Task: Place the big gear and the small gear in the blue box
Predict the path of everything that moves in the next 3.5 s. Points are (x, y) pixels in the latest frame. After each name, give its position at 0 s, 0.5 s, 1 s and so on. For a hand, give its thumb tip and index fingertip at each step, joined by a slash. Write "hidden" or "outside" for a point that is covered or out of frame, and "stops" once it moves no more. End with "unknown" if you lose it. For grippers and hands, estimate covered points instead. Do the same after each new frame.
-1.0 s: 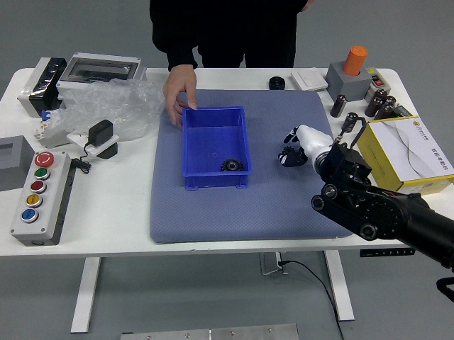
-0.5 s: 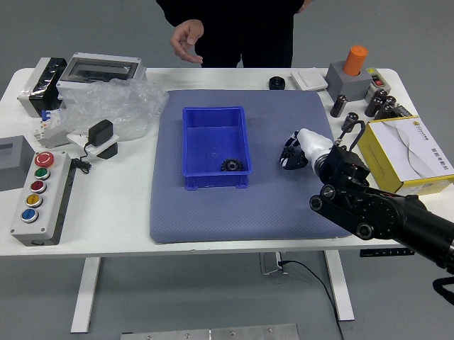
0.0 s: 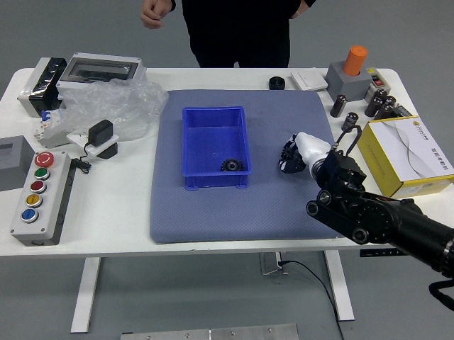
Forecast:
small black gear: (288, 153) (289, 152) (289, 150) (291, 141) (287, 119) (251, 106) (224, 115) (215, 144)
white robot hand: (282, 161)/(285, 148) (286, 161)/(285, 148) (287, 158)/(285, 146) (288, 149)/(286, 137) (283, 129)/(282, 114) (249, 118)/(246, 100) (222, 128)/(219, 109) (214, 137)/(213, 110)
human hand on the left: (156, 13)/(162, 25) (154, 12)/(157, 20) (150, 6)/(152, 14) (157, 9)/(162, 18) outside outside outside outside
human hand on the right: (295, 13)/(290, 19) (291, 16)/(286, 22) (291, 16)/(286, 22) (292, 16)/(287, 23) (293, 18)/(288, 24) (298, 20)/(293, 26) (304, 23)/(299, 30) (315, 28)/(310, 34)

